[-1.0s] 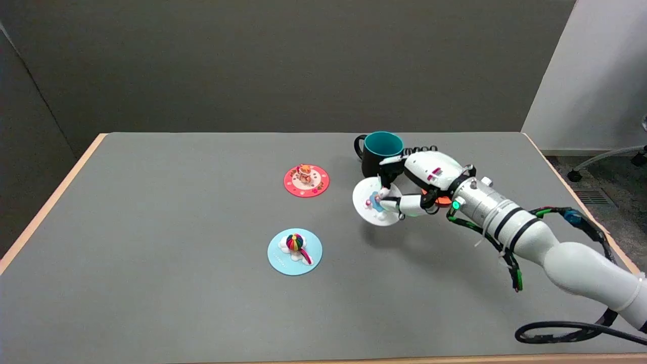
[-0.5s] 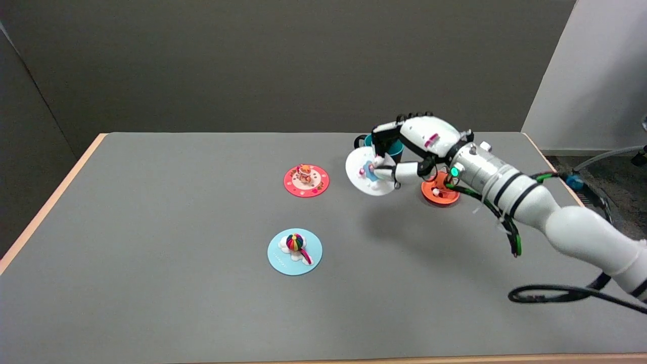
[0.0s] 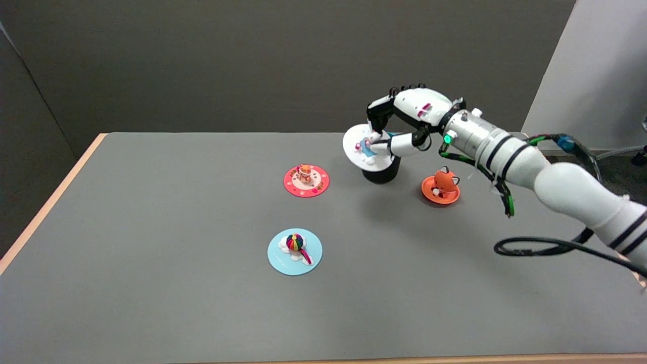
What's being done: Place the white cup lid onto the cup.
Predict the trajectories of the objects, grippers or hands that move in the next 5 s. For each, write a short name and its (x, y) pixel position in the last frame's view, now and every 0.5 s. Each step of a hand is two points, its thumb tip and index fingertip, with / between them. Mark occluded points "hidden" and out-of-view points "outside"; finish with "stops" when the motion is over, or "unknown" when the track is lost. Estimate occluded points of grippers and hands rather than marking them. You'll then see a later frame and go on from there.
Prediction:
white cup lid: (367, 147) (372, 132) (382, 126) (389, 130) (388, 140) stops
robot hand: (371, 146)/(376, 133) (376, 130)/(381, 119) (383, 123)/(387, 113) (389, 126)/(392, 115) (388, 136)/(391, 125) stops

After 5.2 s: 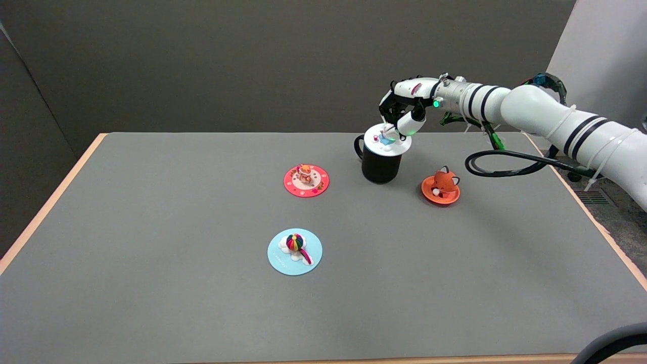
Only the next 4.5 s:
robot hand: (387, 134)/(389, 124) (387, 135)/(389, 125) (388, 136)/(389, 126) (390, 137)/(388, 127) (393, 138)/(387, 127) (396, 136)/(389, 122) (397, 127)/(397, 107) (402, 120)/(409, 93) (429, 121)/(443, 95) (456, 123)/(477, 97)

